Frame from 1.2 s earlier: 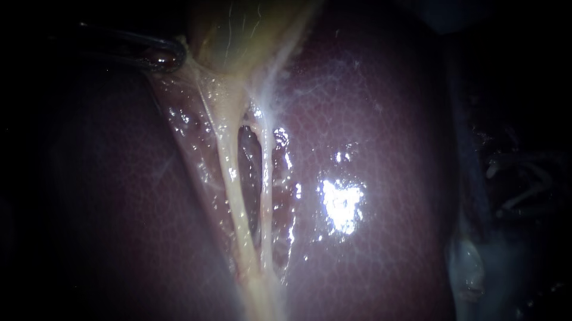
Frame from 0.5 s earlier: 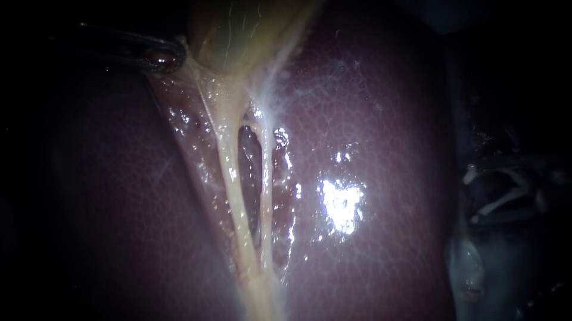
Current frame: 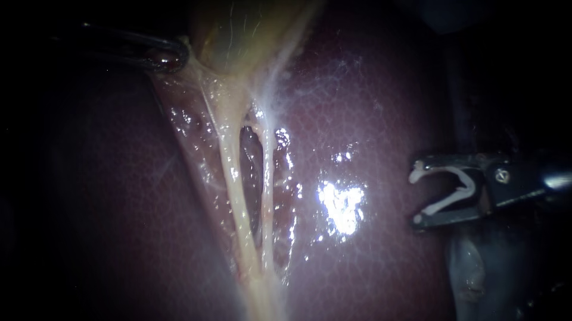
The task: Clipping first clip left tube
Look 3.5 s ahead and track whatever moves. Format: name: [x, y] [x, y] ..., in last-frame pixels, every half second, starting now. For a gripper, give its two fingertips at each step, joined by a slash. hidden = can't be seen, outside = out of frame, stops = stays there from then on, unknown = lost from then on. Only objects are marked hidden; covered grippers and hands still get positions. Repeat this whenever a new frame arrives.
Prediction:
white surgical clip: [444, 189] [390, 203] [335, 217] [298, 226] [287, 227] [276, 230] [261, 237] [246, 244]
right gripper: [412, 169]/[415, 224] [358, 182]/[357, 237] [304, 195]/[299, 251] [268, 205]/[262, 258] [259, 208]/[257, 257] [248, 213]/[250, 259] [230, 224]/[238, 270] [212, 235]/[226, 280]

